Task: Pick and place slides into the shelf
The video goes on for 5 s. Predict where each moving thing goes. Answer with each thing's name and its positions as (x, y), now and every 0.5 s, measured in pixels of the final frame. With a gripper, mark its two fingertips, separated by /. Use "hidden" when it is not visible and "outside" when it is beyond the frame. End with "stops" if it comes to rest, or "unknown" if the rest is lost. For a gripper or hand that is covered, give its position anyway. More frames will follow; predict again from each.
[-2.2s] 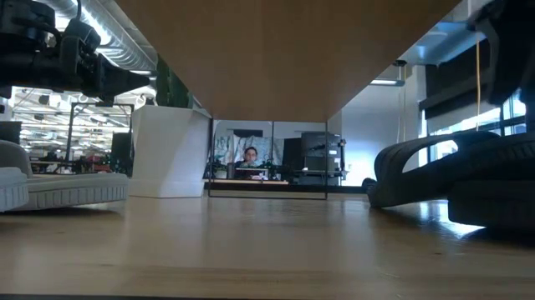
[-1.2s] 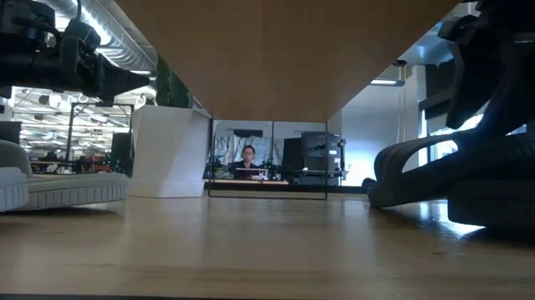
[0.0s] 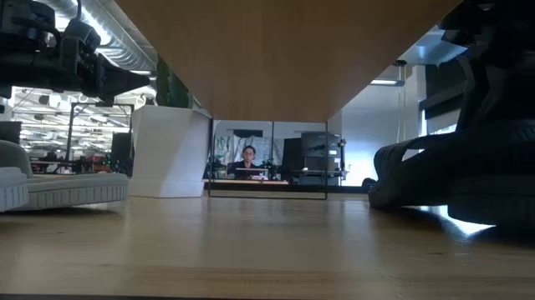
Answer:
black slide sandal: (460, 166) (463, 147) (471, 120) (472, 110) (469, 84) (464, 67) hidden hidden hidden hidden hidden
robot's right gripper: (446, 127)/(442, 122) (459, 95)/(458, 94) (463, 75)/(463, 74) (478, 71)/(478, 71) (467, 18)/(467, 19) outside outside outside outside outside outside

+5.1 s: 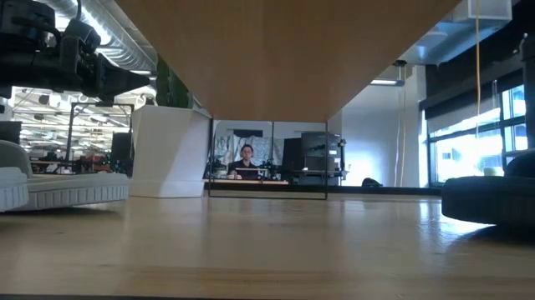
robot's right gripper: outside outside outside (296, 40)/(295, 39) (300, 48)/(296, 43) (301, 46)/(296, 41) (308, 48)/(304, 44) (308, 48)/(304, 44) (308, 48)/(303, 44) (309, 51)/(303, 45) (307, 53)/(299, 42)

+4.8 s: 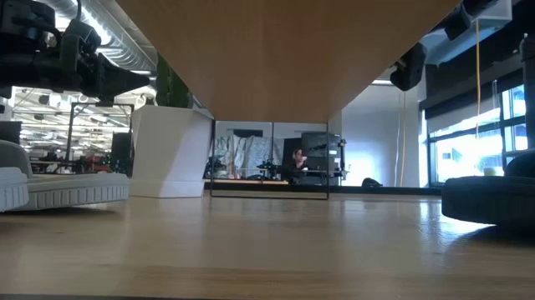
black slide sandal: hidden hidden hidden hidden hidden (355, 73) (355, 74) (355, 77) (343, 85) stops
robot's right gripper: (308, 52)/(298, 42) (307, 58)/(300, 46) (308, 56)/(301, 45) (311, 60)/(304, 49) (315, 60)/(307, 50) (322, 61)/(314, 53) (360, 45)/(350, 48) (378, 56)/(368, 64) (374, 64)/(363, 70) (397, 69)/(386, 76) (468, 12)/(461, 33)

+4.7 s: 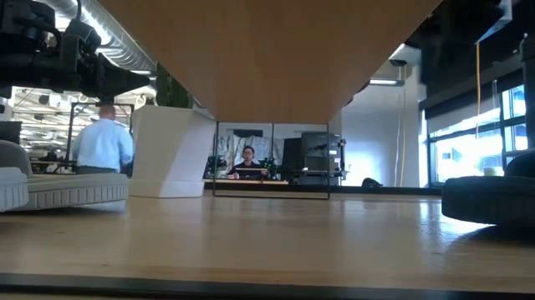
black slide sandal: (498, 194) (498, 194) (498, 194) (498, 194) (498, 194) (498, 194) (494, 195) (491, 196) (493, 199) (503, 196) (516, 157)
robot's right gripper: (423, 57)/(411, 67) (509, 2)/(501, 25) (490, 16)/(492, 36) outside outside outside outside outside outside outside outside

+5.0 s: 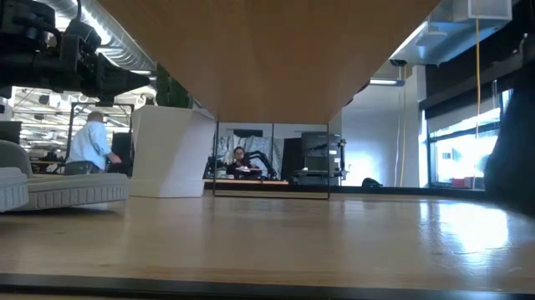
black slide sandal: (516, 157) (513, 27) hidden hidden hidden hidden hidden hidden hidden hidden (380, 29)

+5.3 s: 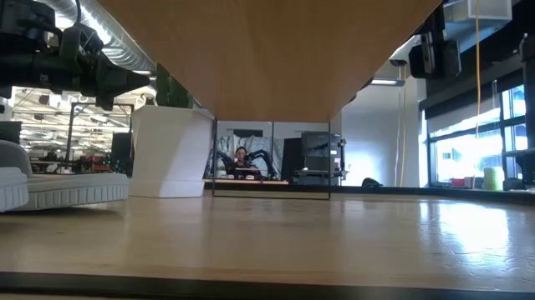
robot's right gripper: outside/(315, 4) outside outside outside outside outside outside outside outside outside outside

